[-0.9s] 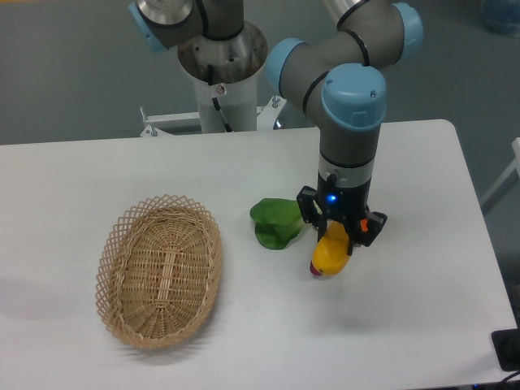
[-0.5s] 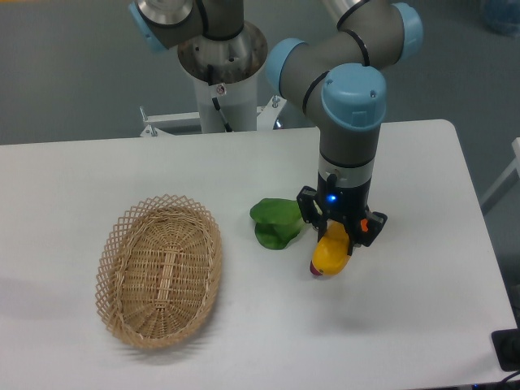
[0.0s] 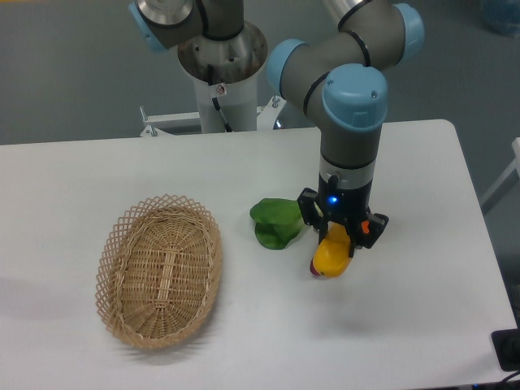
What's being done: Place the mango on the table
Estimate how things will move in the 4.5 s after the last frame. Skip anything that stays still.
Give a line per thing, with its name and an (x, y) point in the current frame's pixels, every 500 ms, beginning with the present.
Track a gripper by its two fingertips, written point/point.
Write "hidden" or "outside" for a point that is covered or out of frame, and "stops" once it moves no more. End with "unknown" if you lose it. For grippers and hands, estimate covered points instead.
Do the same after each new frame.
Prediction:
yellow mango: (336, 245) (326, 267) (298, 296) (279, 292) (272, 290) stops
gripper: (343, 250)/(323, 241) (335, 270)/(314, 263) (305, 300)/(284, 297) (286, 296)/(266, 293) (281, 293)/(260, 290) (281, 290)/(260, 286) (286, 290)/(255, 284) (303, 301)/(258, 295) (335, 280)/(287, 267) (345, 250)/(299, 232)

